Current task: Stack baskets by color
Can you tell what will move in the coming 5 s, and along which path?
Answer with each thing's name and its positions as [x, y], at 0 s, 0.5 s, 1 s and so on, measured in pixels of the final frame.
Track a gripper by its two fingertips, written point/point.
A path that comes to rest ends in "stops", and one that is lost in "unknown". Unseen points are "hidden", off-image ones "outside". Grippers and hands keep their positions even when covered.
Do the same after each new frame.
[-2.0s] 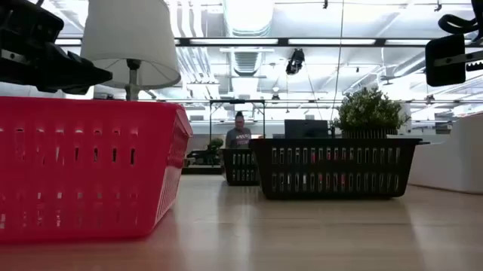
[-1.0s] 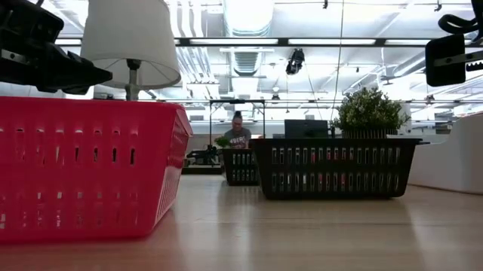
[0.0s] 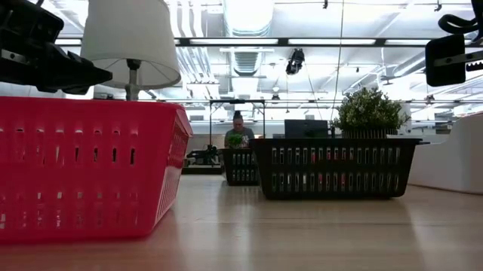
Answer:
robot's left gripper: [108, 84]/[108, 84] [108, 84]/[108, 84] [110, 34]/[110, 34] [116, 28]/[116, 28] [119, 30]/[119, 29] [131, 33]/[131, 33] [152, 21]/[152, 21] [114, 61]/[114, 61] outside outside outside
robot's right gripper: outside outside outside outside outside outside [353, 6]/[353, 6] outside outside outside outside

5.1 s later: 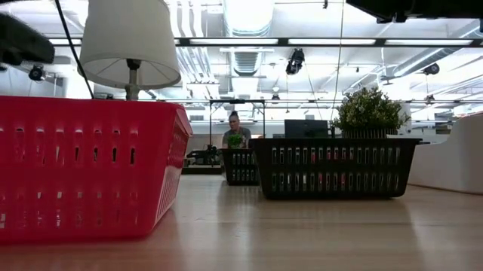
white plastic bin: hidden hidden hidden hidden [70, 50] [116, 58] [113, 74] [112, 98] [109, 110] [108, 121] [107, 128]
robot's left gripper: outside outside outside outside [57, 11]/[57, 11] [96, 50]/[96, 50] [91, 77]/[91, 77] [93, 92]/[93, 92] [91, 99]/[91, 99] [93, 114]/[93, 114] [92, 116]/[92, 116]

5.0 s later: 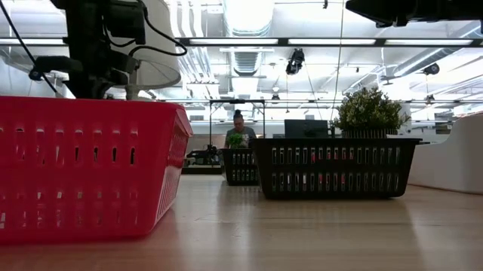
robot's left gripper: [92, 116]/[92, 116] [94, 122]/[94, 122] [99, 120]/[93, 121] [148, 93]/[147, 91] [196, 50]/[195, 49] [191, 50]/[190, 50] [189, 42]/[188, 41] [192, 30]/[191, 29] [194, 21]/[194, 19] [196, 15]/[195, 13] [196, 15]/[195, 14]
robot's right gripper: [345, 6]/[345, 6] [345, 6]/[345, 6] [345, 7]/[345, 7] [345, 19]/[345, 19] [341, 7]/[341, 7] [328, 2]/[328, 2] [325, 52]/[325, 52] [337, 74]/[337, 77] [324, 94]/[322, 95] [315, 65]/[319, 78] [322, 97]/[329, 103]

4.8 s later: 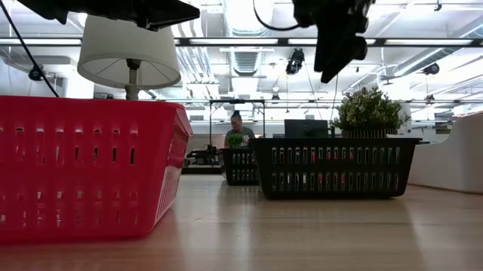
red slotted basket: [331, 167] [331, 167] [331, 167] [331, 167] [331, 167] [331, 167] [331, 167] [331, 167] [331, 167] [335, 119] [317, 59]
robot's left gripper: [196, 15]/[196, 14] [196, 15]/[195, 14] [196, 15]/[195, 14] [196, 15]/[195, 14] [196, 15]/[195, 14] [198, 11]/[198, 10] [212, 4]/[211, 2] [212, 4]/[211, 3] [212, 4]/[211, 3] outside outside
robot's right gripper: [315, 75]/[322, 85] [329, 122]/[334, 123] [328, 152]/[330, 147] [319, 153]/[319, 152] [325, 139]/[325, 139] [327, 75]/[327, 75] [340, 100]/[337, 102] [329, 147]/[326, 145] [327, 162]/[326, 160] [333, 110]/[333, 110] [344, 7]/[344, 8]

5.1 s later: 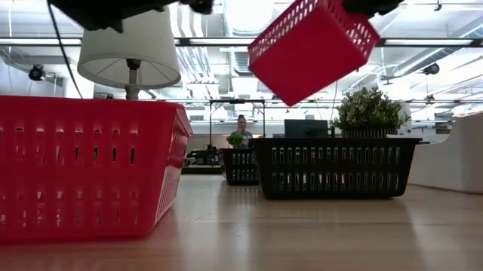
red slotted basket: [312, 47] [308, 60] [305, 60] [297, 57] [293, 49] [290, 41] [229, 27] [168, 12] [109, 11] [94, 32] [102, 32]
robot's left gripper: outside [282, 24]/[275, 16] [277, 35]/[275, 33] [277, 34]/[277, 34] [280, 20]/[280, 20] [277, 2]/[277, 2] outside outside outside outside outside
robot's right gripper: [340, 7]/[340, 7] [335, 25]/[335, 25] [335, 25]/[335, 25] [341, 3]/[322, 17] outside outside outside outside outside outside outside

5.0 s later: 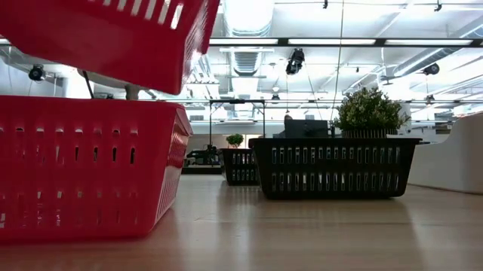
red slotted basket: [102, 32] [99, 54] [98, 79] [94, 113] [92, 129] [91, 135] [89, 144] stops
robot's left gripper: outside outside [82, 12]/[80, 12] [61, 16]/[52, 12] outside [124, 68]/[124, 68] [174, 26]/[174, 26] [192, 56]/[192, 56] [174, 25]/[174, 25] [164, 21]/[164, 21] [154, 25]/[154, 25]
robot's right gripper: outside outside outside outside outside outside outside [300, 49]/[297, 55] [287, 64]/[291, 71] [228, 106]/[242, 113] [210, 140]/[225, 141]

